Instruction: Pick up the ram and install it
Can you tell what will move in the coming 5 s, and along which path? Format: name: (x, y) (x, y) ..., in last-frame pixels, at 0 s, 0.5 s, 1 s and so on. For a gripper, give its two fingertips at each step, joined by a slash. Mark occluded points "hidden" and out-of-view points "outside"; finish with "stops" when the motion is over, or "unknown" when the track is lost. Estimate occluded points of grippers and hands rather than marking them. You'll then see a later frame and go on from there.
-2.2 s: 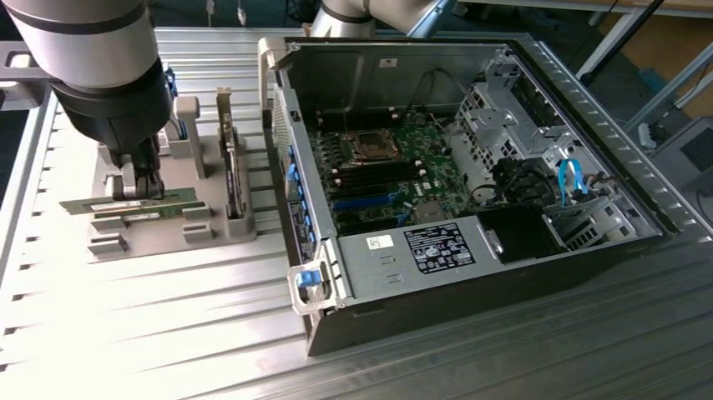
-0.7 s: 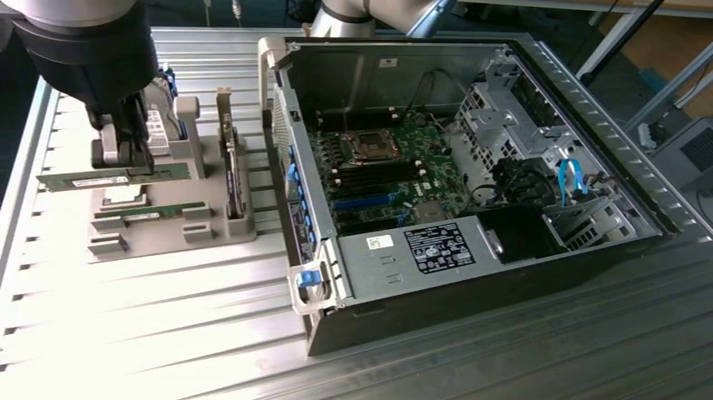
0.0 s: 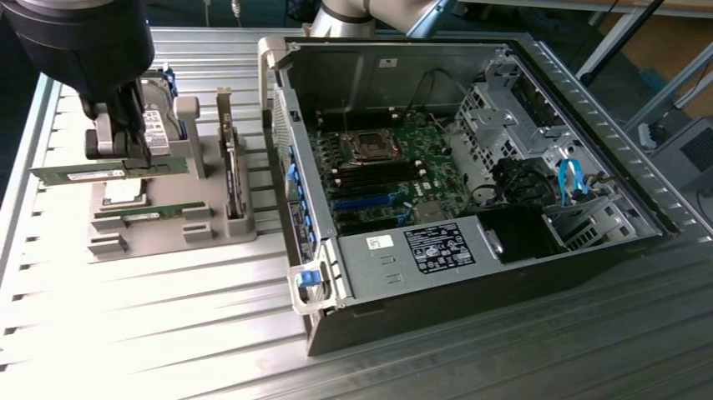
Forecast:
green RAM stick: (110, 171) (105, 162) (100, 155) (96, 150) (93, 143) (90, 138) (89, 135) (89, 133) (88, 132) (96, 130) (116, 129)
black robot gripper: (137, 168)/(138, 161) (133, 159)/(134, 152) (129, 152)/(130, 145) (126, 146)/(127, 139) (123, 139)/(124, 132) (120, 132)/(121, 126) (119, 129)/(120, 122) (119, 128)/(120, 121) (118, 126)/(119, 120) (126, 125)/(127, 118) (146, 123)/(147, 117)

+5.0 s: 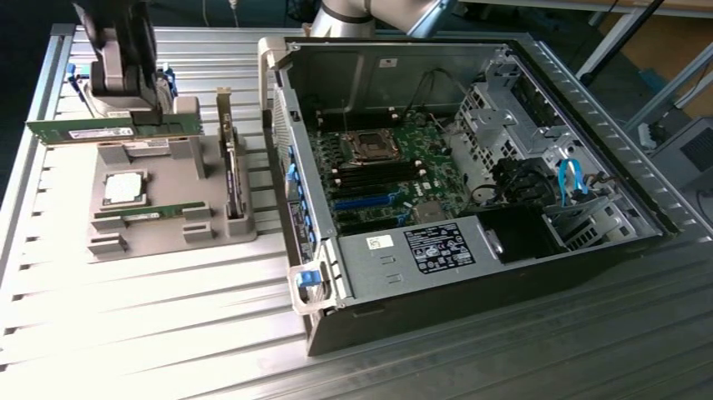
green RAM stick: (116, 129) (138, 128) (152, 127) (168, 126) (183, 126) (196, 125) (209, 124) (224, 123) (241, 122) (255, 121) (277, 120)
black robot gripper: (146, 123)/(147, 117) (168, 122)/(169, 116) (182, 122)/(183, 115) (198, 121)/(199, 114) (213, 120)/(213, 113) (225, 119)/(226, 112) (239, 118)/(239, 112) (254, 117)/(254, 111) (271, 117)/(271, 110) (285, 116)/(285, 109) (306, 115)/(306, 108)

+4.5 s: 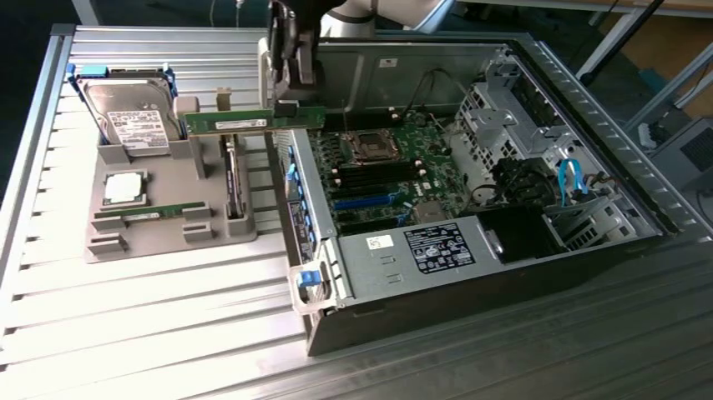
green RAM stick: (255, 121) (277, 120) (301, 119) (329, 118) (350, 117) (365, 116) (377, 116) (390, 115) (400, 114) (405, 114) (405, 116)
black robot gripper: (285, 116)/(285, 109) (306, 115)/(306, 108) (330, 114)/(330, 107) (356, 112)/(356, 107) (377, 111)/(377, 106) (392, 111)/(392, 105) (403, 110)/(403, 104) (416, 109)/(416, 104) (427, 108)/(427, 103) (432, 109)/(432, 103) (432, 111)/(432, 105)

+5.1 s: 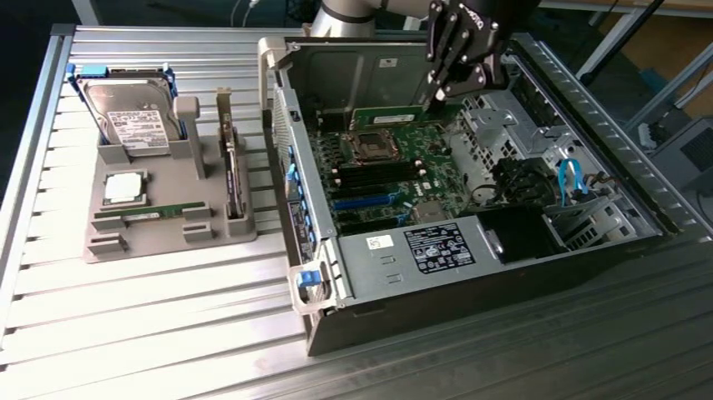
green RAM stick: (405, 117) (403, 122) (401, 127) (399, 132) (397, 135) (396, 134) (392, 129) (390, 125) (388, 121) (390, 118) (400, 117)
black robot gripper: (432, 111)/(432, 106) (429, 117)/(429, 111) (427, 123)/(427, 117) (424, 129)/(424, 123) (422, 132)/(422, 126) (420, 131)/(420, 126) (417, 126)/(417, 120) (414, 121)/(414, 115) (411, 117)/(411, 111) (414, 114)/(414, 108) (423, 113)/(423, 107)

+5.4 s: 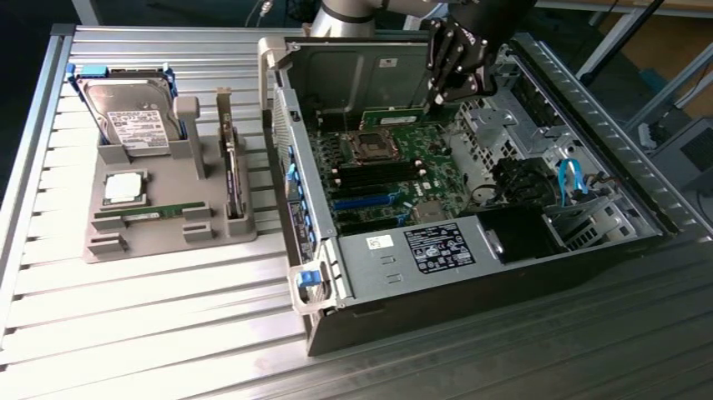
green RAM stick: (408, 117) (406, 113) (404, 111) (404, 111) (403, 112) (403, 113) (401, 119) (398, 125) (395, 132) (392, 140) (390, 146)
black robot gripper: (431, 112)/(431, 107) (428, 109)/(428, 103) (427, 107)/(427, 101) (427, 107)/(427, 101) (426, 108)/(426, 102) (426, 109)/(426, 103) (423, 114)/(423, 109) (419, 121)/(419, 115) (416, 129)/(416, 123) (412, 136)/(412, 131) (410, 143)/(410, 137)

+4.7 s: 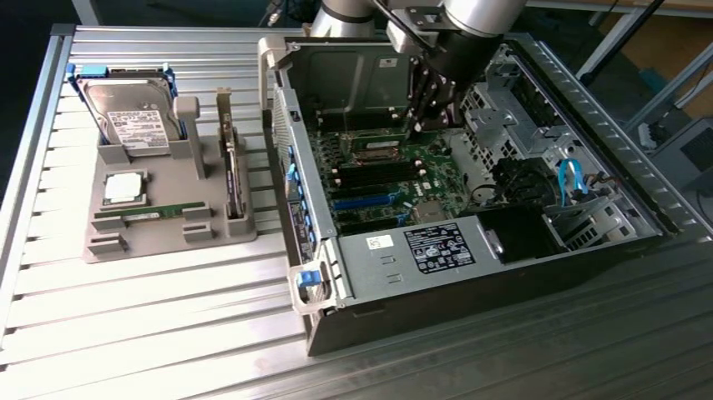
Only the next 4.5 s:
green RAM stick: (391, 142) (389, 148) (386, 152) (384, 156) (384, 157) (383, 158) (382, 159) stops
black robot gripper: (411, 139)/(411, 133) (409, 145)/(409, 140) (407, 150)/(407, 144) (404, 153)/(404, 148) (404, 155)/(404, 149) (403, 156)/(403, 150) (402, 157)/(402, 152) stops

